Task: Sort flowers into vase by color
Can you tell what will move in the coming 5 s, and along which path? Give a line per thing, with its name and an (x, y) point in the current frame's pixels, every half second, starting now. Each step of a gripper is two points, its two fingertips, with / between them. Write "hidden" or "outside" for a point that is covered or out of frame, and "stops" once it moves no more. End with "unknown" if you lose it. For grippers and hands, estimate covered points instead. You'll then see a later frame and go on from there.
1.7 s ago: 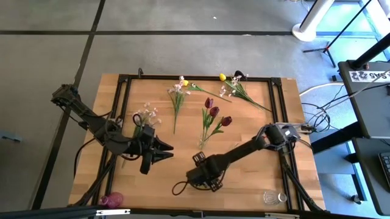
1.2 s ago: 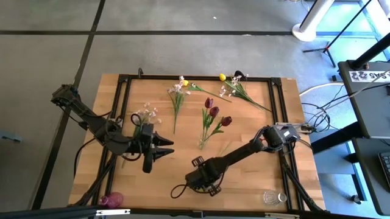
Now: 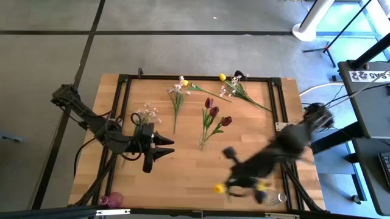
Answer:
yellow tulip: (225, 178) (264, 186) (303, 194) (308, 192) (314, 190) (303, 192) (295, 191) (293, 190) (294, 190) (298, 192) (300, 193)
robot's left gripper: (174, 143)/(174, 150) (173, 141)/(172, 149) (174, 141)/(171, 149) (177, 134)/(174, 142) (177, 134)/(175, 141) (177, 133)/(175, 141) (178, 130)/(176, 138) (178, 130)/(176, 138) (181, 123)/(180, 130) (185, 103)/(187, 109) (184, 88)/(187, 93)
robot's right gripper: (224, 187)/(224, 186) (271, 189)/(271, 189) (311, 197)/(311, 197) (328, 194)/(328, 194) (326, 191)/(326, 191) (313, 196)/(311, 195) (309, 196)/(298, 193) (306, 187)/(292, 182) (296, 156)/(285, 146) (262, 133)/(261, 121) (231, 102)/(235, 92)

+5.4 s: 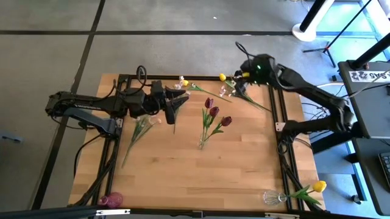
yellow tulip: (238, 90) (238, 90) (238, 90) (237, 88) (230, 72) (238, 87) (269, 129) (290, 173) (304, 199) (306, 202) (302, 202)
robot's left gripper: (186, 92)/(188, 97) (184, 88)/(187, 92) (182, 82)/(185, 86) (182, 85)/(186, 88) (185, 104)/(186, 110) (175, 121)/(172, 129) (162, 148)/(154, 155) (166, 156)/(159, 164) (169, 150)/(163, 159) (171, 147)/(165, 155) (173, 144)/(168, 151)
robot's right gripper: (233, 79)/(239, 72) (225, 79)/(229, 74) (223, 85)/(227, 80) (222, 82)/(222, 82) (218, 62)/(218, 62) (221, 78)/(221, 78) (276, 138)/(276, 138) (309, 198)/(309, 198) (319, 212)/(319, 212) (321, 215)/(320, 215) (313, 215)/(311, 215)

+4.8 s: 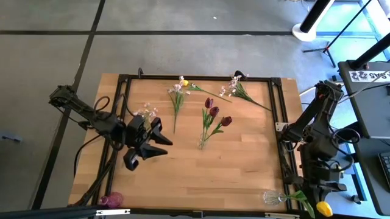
yellow tulip: (306, 204) (297, 200) (289, 195) (284, 191) stops
robot's left gripper: (172, 145)/(167, 152) (173, 144)/(168, 151) (173, 144)/(169, 152) (173, 144)/(169, 152) (173, 144)/(169, 152) (184, 112)/(186, 117) (183, 79)/(187, 81) (178, 66)/(181, 68) (164, 82)/(166, 85) (162, 90)/(163, 94) (158, 82)/(161, 85)
robot's right gripper: (320, 216)/(320, 216) (306, 213)/(299, 211) (305, 204)/(291, 200) (300, 192)/(287, 186) (300, 183)/(288, 177) (284, 147)/(277, 136) (273, 105)/(275, 92) (247, 90)/(252, 80) (225, 79)/(229, 71) (217, 88)/(218, 81) (209, 93)/(209, 88)

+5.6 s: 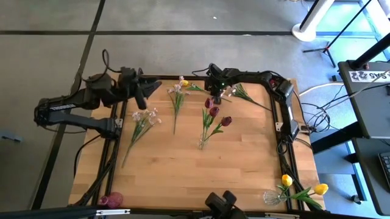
yellow tulip: (203, 90) (199, 79) (197, 70) (200, 71) (192, 77) (186, 78) (184, 81) (171, 99) (167, 116) (184, 115) (190, 115)
white flower sprig: (177, 102) (176, 108) (175, 111) stops
robot's left gripper: (160, 77)/(161, 82) (146, 104)/(140, 113) (149, 112)/(143, 120) (176, 94)/(175, 102) (191, 81)/(191, 89) (195, 82)/(196, 88) (195, 88)/(195, 88) (186, 105)/(186, 105) (172, 128)/(172, 128) (194, 122)/(194, 123) (195, 120)/(195, 121)
robot's right gripper: (212, 97)/(212, 95) (211, 92)/(211, 91) (211, 73)/(211, 73) (211, 81)/(211, 81) (203, 88)/(203, 88) (195, 92)/(195, 92) (194, 92)/(195, 89) (204, 103)/(204, 85) (208, 109)/(207, 87) (187, 123)/(187, 105) (187, 112)/(187, 110)

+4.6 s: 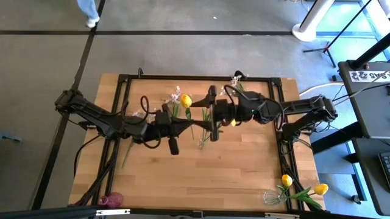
yellow tulip: (188, 114) (190, 116) (200, 125) (270, 169) (304, 183) (313, 196) (312, 200) (307, 199) (300, 197) (292, 195) (289, 179)
robot's left gripper: (194, 121)/(194, 122) (195, 119)/(195, 121) (179, 128)/(179, 137) (177, 135)/(174, 145) (187, 135)/(184, 144) (187, 135)/(184, 145) (187, 137)/(183, 147) (187, 137)/(183, 146) (187, 135)/(184, 144) (188, 133)/(185, 141) (193, 120)/(194, 127)
robot's right gripper: (187, 120)/(187, 105) (187, 112)/(187, 112) (197, 124)/(197, 124) (268, 168)/(268, 168) (299, 183)/(298, 183) (320, 202)/(320, 202) (314, 204)/(314, 204) (311, 202)/(311, 202) (299, 202)/(296, 201) (312, 199)/(298, 196) (308, 182)/(294, 173)

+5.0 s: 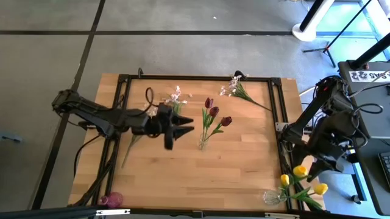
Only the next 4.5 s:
yellow tulip: (289, 179) (272, 177) (247, 176) (241, 176) (241, 176) (241, 176) (241, 176) (241, 176) (238, 175) (245, 175)
robot's left gripper: (193, 120)/(194, 127) (192, 109)/(195, 115) (194, 135)/(195, 141) (203, 165)/(205, 170) (198, 177)/(200, 180) (193, 183)/(196, 186) (191, 185)/(193, 189) stops
robot's right gripper: (308, 182)/(294, 173) (302, 186)/(287, 176) (292, 172)/(280, 162) (280, 148)/(273, 137) (255, 139)/(250, 129) (249, 148)/(241, 146) (244, 163)/(236, 163) (243, 171)/(237, 171) (238, 167)/(238, 167) (237, 172)/(237, 171)

